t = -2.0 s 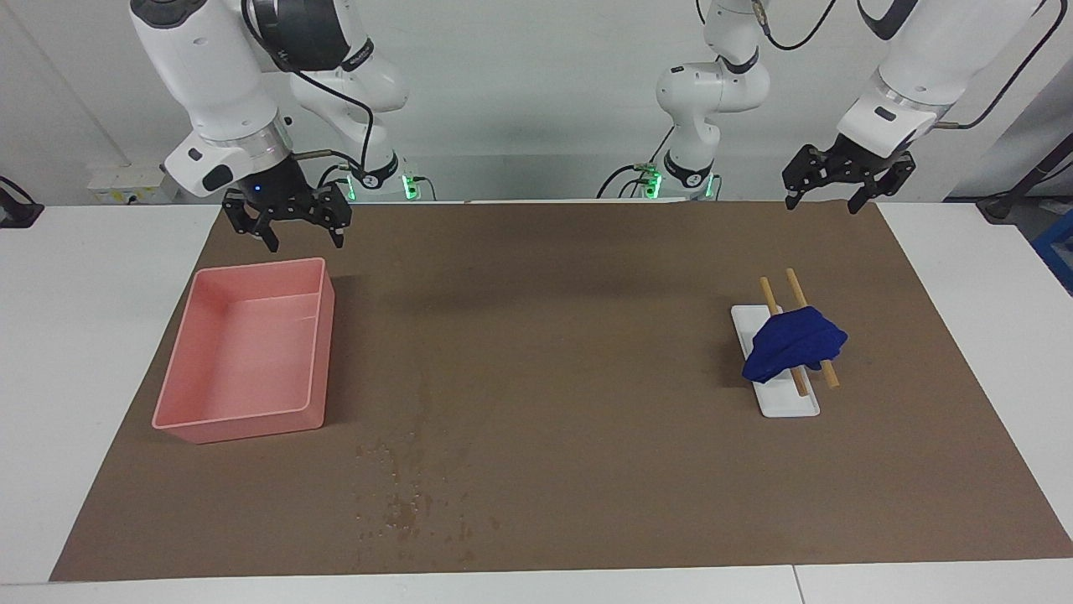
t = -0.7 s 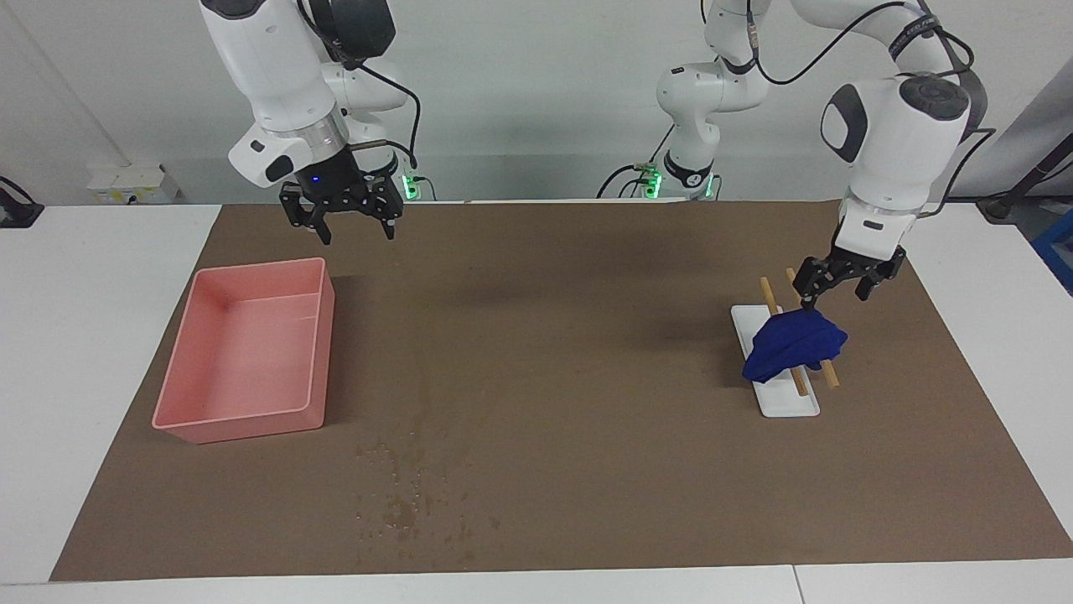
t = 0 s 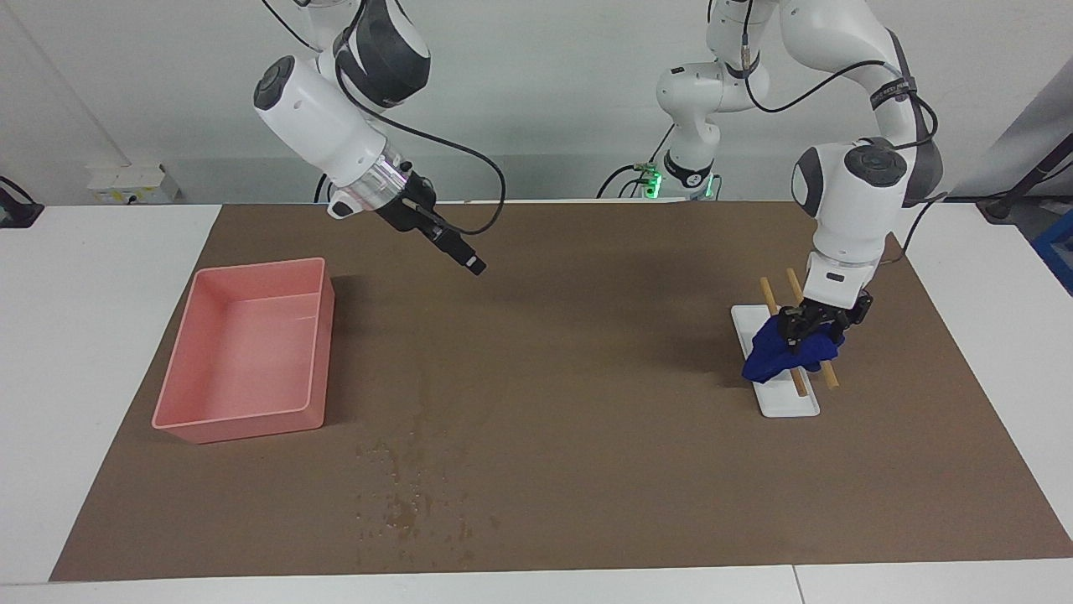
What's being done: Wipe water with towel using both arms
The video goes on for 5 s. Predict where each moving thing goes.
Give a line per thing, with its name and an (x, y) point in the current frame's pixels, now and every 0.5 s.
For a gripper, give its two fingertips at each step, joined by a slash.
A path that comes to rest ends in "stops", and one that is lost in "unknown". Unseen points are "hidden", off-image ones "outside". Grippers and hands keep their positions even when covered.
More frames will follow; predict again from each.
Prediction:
blue towel: (791, 346) (796, 346) (796, 344) (798, 345) (798, 344) (798, 344) (798, 345) (798, 346) (794, 339) (753, 324) (678, 292)
robot's left gripper: (798, 350)/(836, 340) (819, 349)/(833, 344) (827, 334)/(827, 333) (814, 330)/(815, 330) (853, 334)/(853, 333) (834, 343)/(848, 337) (820, 345)/(842, 336) (826, 341)/(832, 339) (823, 331)/(827, 329) (786, 292)/(786, 289) (707, 258)/(706, 254)
robot's right gripper: (458, 248)/(481, 269) (522, 250)/(536, 279) (569, 256)/(579, 285) (574, 260)/(584, 289) stops

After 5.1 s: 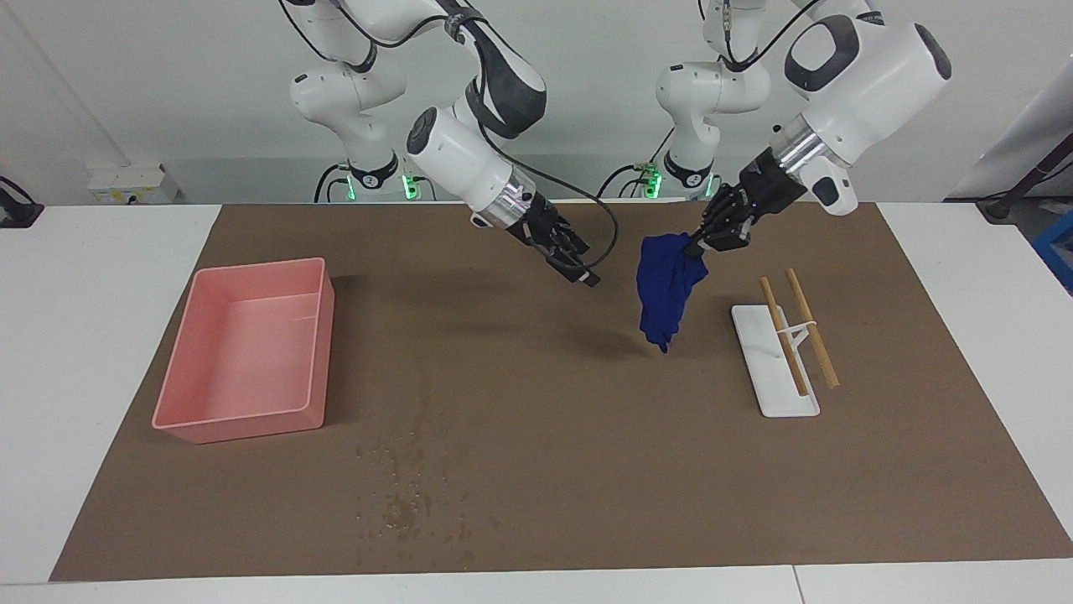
blue towel: (667, 287) (616, 282) (601, 274) (603, 277) (605, 280) (542, 297) (480, 312) (443, 319) (435, 325) (435, 341) (441, 374)
robot's left gripper: (694, 255)/(693, 251) (637, 250)/(637, 246) (615, 241)/(616, 238) (616, 244)/(616, 240) (616, 244)/(617, 241) (637, 252)/(640, 231) (729, 263)/(749, 238) (783, 246)/(832, 234) (785, 215)/(840, 211) (780, 212)/(836, 210) (788, 211)/(845, 211)
robot's right gripper: (584, 253)/(594, 282) (602, 239)/(610, 271) (602, 242)/(608, 273) (606, 252)/(610, 272) (609, 259)/(612, 264) (573, 263)/(579, 266) (465, 276)/(473, 276) (421, 283)/(430, 282) (419, 308)/(426, 306) (412, 345)/(419, 343) (421, 399)/(429, 397)

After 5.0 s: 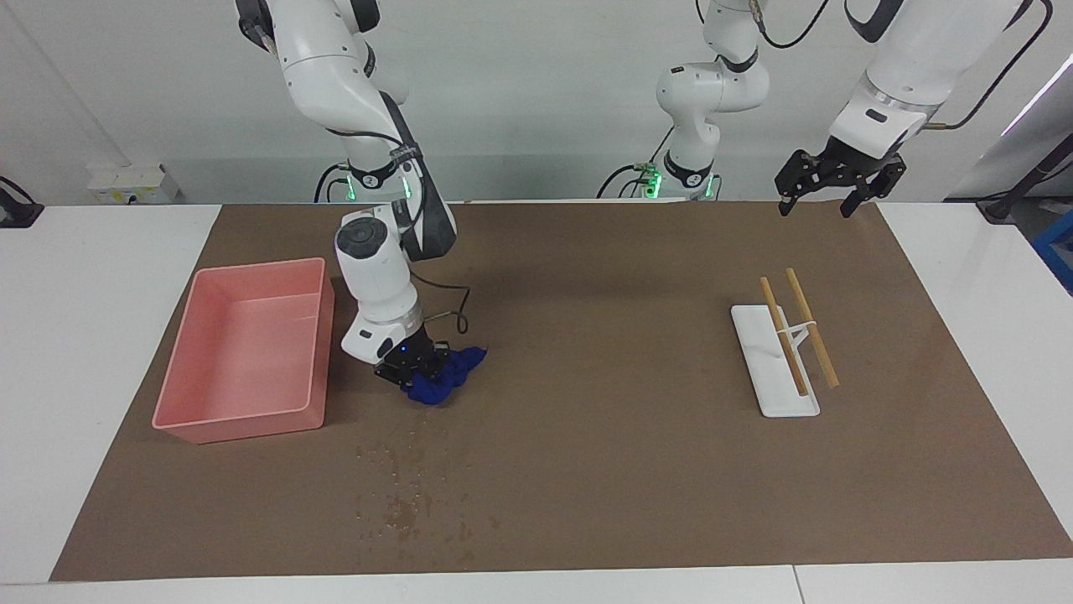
blue towel: (441, 374) (429, 430) (401, 462) (388, 445) (397, 452) (407, 445) (418, 419) (420, 412) (421, 406) (425, 384) (430, 325)
robot's right gripper: (421, 399)/(429, 397) (411, 458)/(419, 455) (388, 487)/(396, 482) (368, 455)/(378, 450) (386, 437)/(395, 432) (414, 430)/(422, 427) (429, 388)/(437, 386) (429, 387)/(437, 385) (429, 387)/(437, 385) (429, 386)/(437, 384) (426, 270)/(433, 269)

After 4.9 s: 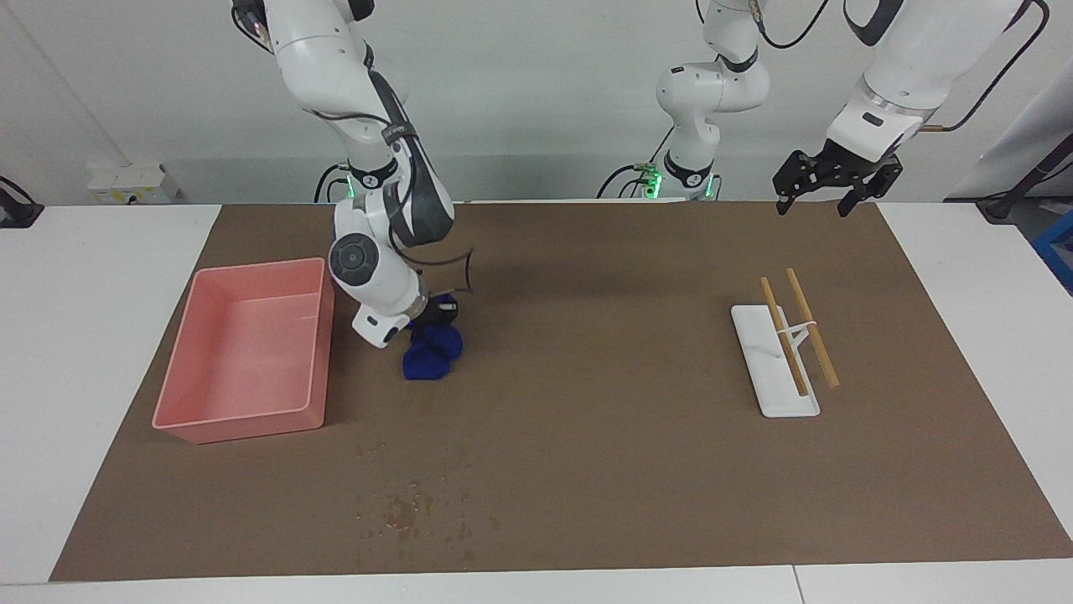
blue towel: (433, 344) (423, 279) (379, 256) (335, 248) (275, 256) (237, 293) (270, 332) (282, 341) stops
robot's right gripper: (431, 294)/(439, 293) (414, 243)/(421, 242) (351, 195)/(359, 194) (331, 219)/(340, 218) (252, 217)/(263, 214) (196, 255)/(207, 251) (180, 256)/(238, 238) (221, 179)/(290, 170) (281, 185)/(345, 179) (276, 205)/(339, 198) (251, 227)/(318, 222)

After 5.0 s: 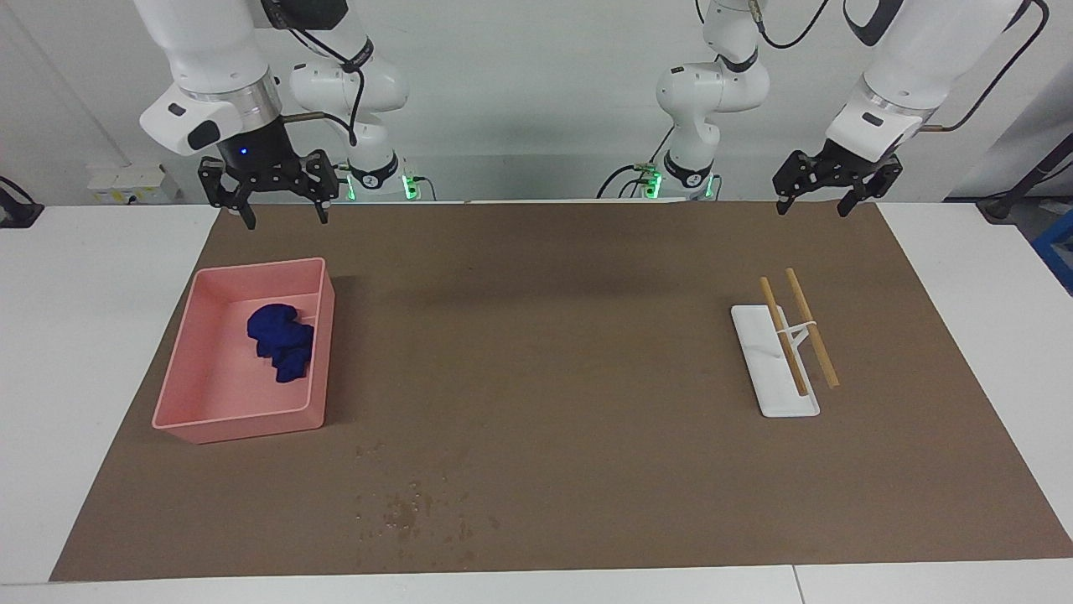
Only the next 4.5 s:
robot's right gripper: (251, 227)/(318, 222) (266, 234)/(330, 225) (263, 231)/(325, 224) (266, 227)/(328, 220) (263, 229)/(325, 222) (242, 235)/(306, 231) (213, 239)/(277, 238) (205, 238)/(269, 238) (207, 238)/(270, 238) (214, 239)/(276, 238)

